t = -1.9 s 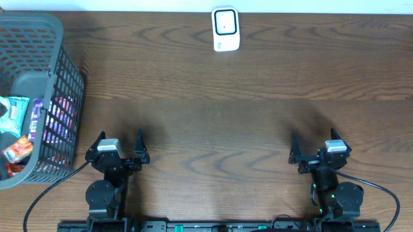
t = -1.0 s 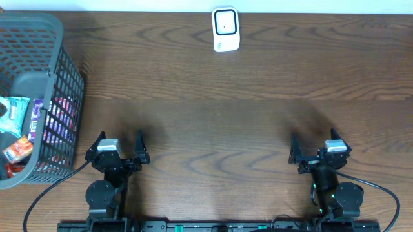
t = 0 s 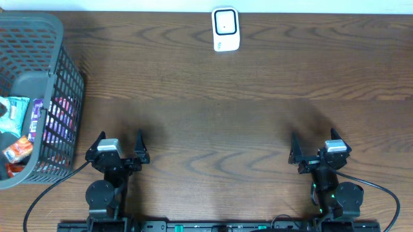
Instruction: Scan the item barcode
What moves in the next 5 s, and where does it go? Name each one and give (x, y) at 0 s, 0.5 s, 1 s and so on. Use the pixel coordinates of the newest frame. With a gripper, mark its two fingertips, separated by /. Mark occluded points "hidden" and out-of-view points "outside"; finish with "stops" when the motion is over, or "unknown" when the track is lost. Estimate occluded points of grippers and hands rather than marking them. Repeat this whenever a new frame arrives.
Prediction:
left gripper: (103, 131)/(139, 129) (108, 130)/(144, 129) (130, 122)/(164, 146) (23, 55)/(94, 44) outside outside outside outside (25, 77)/(38, 95) (40, 81)/(45, 103) (42, 89)/(47, 110)

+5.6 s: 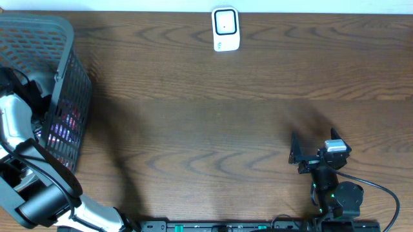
purple packet: (56, 122) (56, 122) (56, 122) (56, 122) (56, 122) (56, 121) (48, 111) (27, 88) (50, 125) (59, 139) (58, 140)
left gripper: (44, 99)/(49, 119) (33, 76)/(48, 98) (23, 55)/(46, 77) (30, 70)/(48, 91) (38, 86)/(48, 106) (44, 97)/(49, 117) (39, 90)/(45, 108) (20, 66)/(32, 83) (14, 35)/(33, 68) (29, 51)/(45, 80) (45, 87)/(50, 109)

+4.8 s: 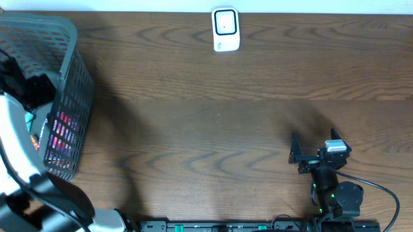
purple packet: (59, 139) (58, 142) (55, 142) (49, 135) (75, 95) (111, 49) (152, 28) (193, 70) (223, 102) (230, 110) (230, 110)
left gripper: (44, 76)/(54, 97) (47, 99)/(46, 122) (46, 111)/(43, 129) (42, 113)/(40, 125) (66, 78)/(66, 90) (98, 37)/(99, 51) (142, 19)/(143, 34) (193, 54)/(190, 69) (224, 76)/(219, 92) (171, 38)/(169, 60) (47, 43)/(59, 62)

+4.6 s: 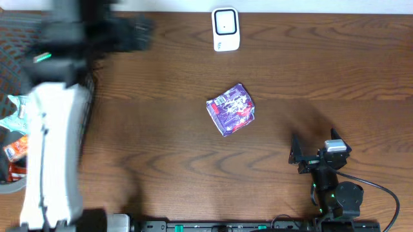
red snack bar: (39, 172) (39, 172) (39, 172) hidden hidden (39, 172) (39, 172) (38, 167) (66, 104) (68, 101) (68, 101)
small orange packet: (20, 148) (20, 148) (20, 148) (20, 148) hidden hidden hidden hidden (30, 142) stops
left gripper: (150, 23)/(148, 46) (10, 50)/(27, 68) (13, 85)/(23, 95) (32, 103)/(27, 119) (39, 118)/(28, 137) (37, 129)/(27, 149) (37, 138)/(28, 156) (36, 144)/(30, 157) (32, 92)/(28, 112) (14, 63)/(23, 76) (24, 70)/(43, 87)

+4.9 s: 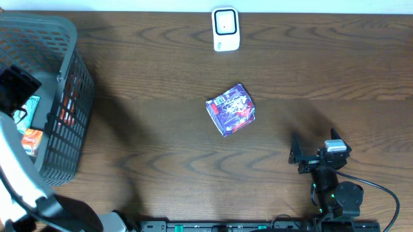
purple packet: (230, 110) (230, 110) (230, 110) (230, 110) (230, 110) (230, 110) (230, 110) (230, 110) (231, 110) (234, 109) (244, 108)
red snack bar: (68, 101) (68, 101) (68, 101) (61, 104) (38, 90) (17, 63) (74, 37) (158, 59) (188, 96) (207, 105) (215, 99)
left gripper: (19, 68)/(41, 84) (44, 80)/(54, 99) (54, 88)/(54, 109) (54, 94)/(54, 107) (39, 85)/(43, 98) (25, 65)/(35, 80) (82, 44)/(89, 59) (164, 64)/(166, 78) (193, 97)/(192, 110) (212, 106)/(210, 118) (221, 97)/(219, 111)

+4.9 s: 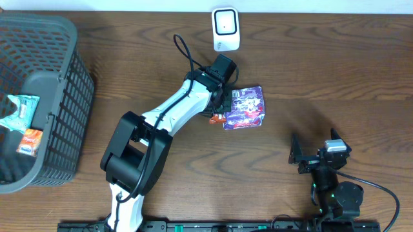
red snack bar: (216, 98) (212, 103) (210, 108) stops
left gripper: (221, 99)/(219, 113) (221, 87)/(219, 105) (204, 68)/(204, 91) (112, 41)/(122, 68) (24, 49)/(44, 73) (29, 86)/(42, 106) (41, 102)/(40, 123) (45, 112)/(36, 131) stops

